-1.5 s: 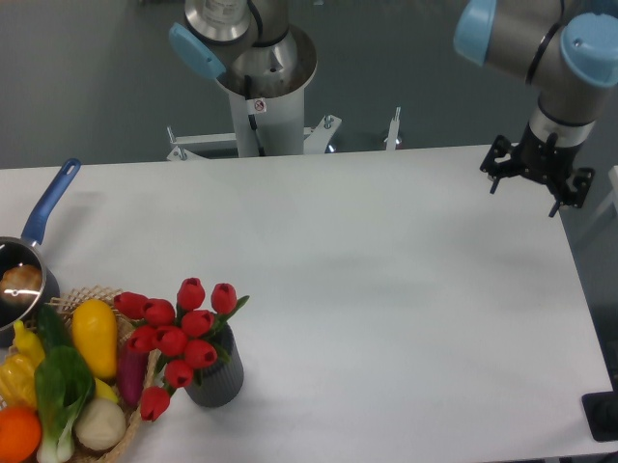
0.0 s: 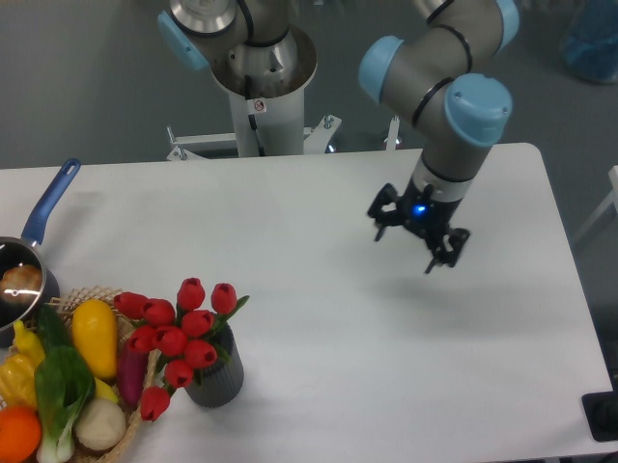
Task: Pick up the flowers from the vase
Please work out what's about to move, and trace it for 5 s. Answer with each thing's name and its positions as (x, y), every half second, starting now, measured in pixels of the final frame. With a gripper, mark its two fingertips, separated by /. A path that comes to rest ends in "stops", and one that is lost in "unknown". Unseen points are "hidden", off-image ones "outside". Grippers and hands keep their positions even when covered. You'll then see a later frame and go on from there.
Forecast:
red tulip bouquet: (180, 340) (180, 340) (180, 340) (180, 340) (174, 336) (189, 343) (184, 324) (176, 300) (176, 276) (217, 255) (290, 243)
dark grey ribbed vase: (211, 364) (211, 364) (211, 364) (211, 364) (211, 364) (198, 340) (196, 330) (196, 322) stops
gripper: (429, 266)/(383, 237) (339, 292)/(295, 255) (271, 311)/(229, 265) (231, 334)/(192, 281) (201, 335)/(182, 307) (196, 320)/(194, 318) (202, 310)/(202, 309) (190, 282)/(189, 281) (180, 251)/(179, 250) (208, 231)/(206, 230) (264, 212)/(262, 210)

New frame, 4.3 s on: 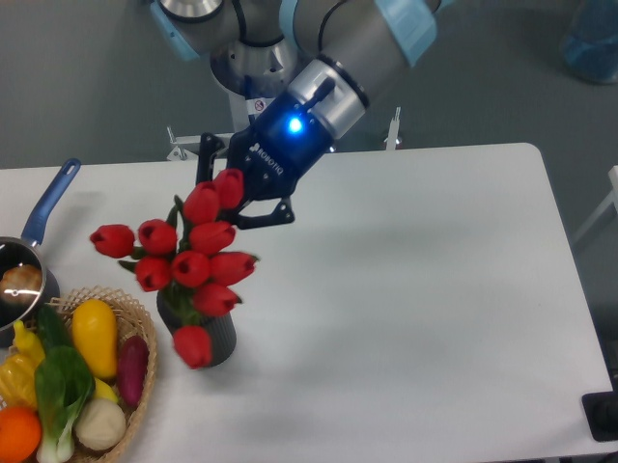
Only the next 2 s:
red tulip bouquet: (184, 260) (258, 248) (355, 244) (440, 256) (457, 268)
gripper: (192, 238)/(191, 237) (229, 220)/(227, 219) (331, 214)/(329, 213) (422, 240)/(419, 239) (447, 241)/(447, 241)

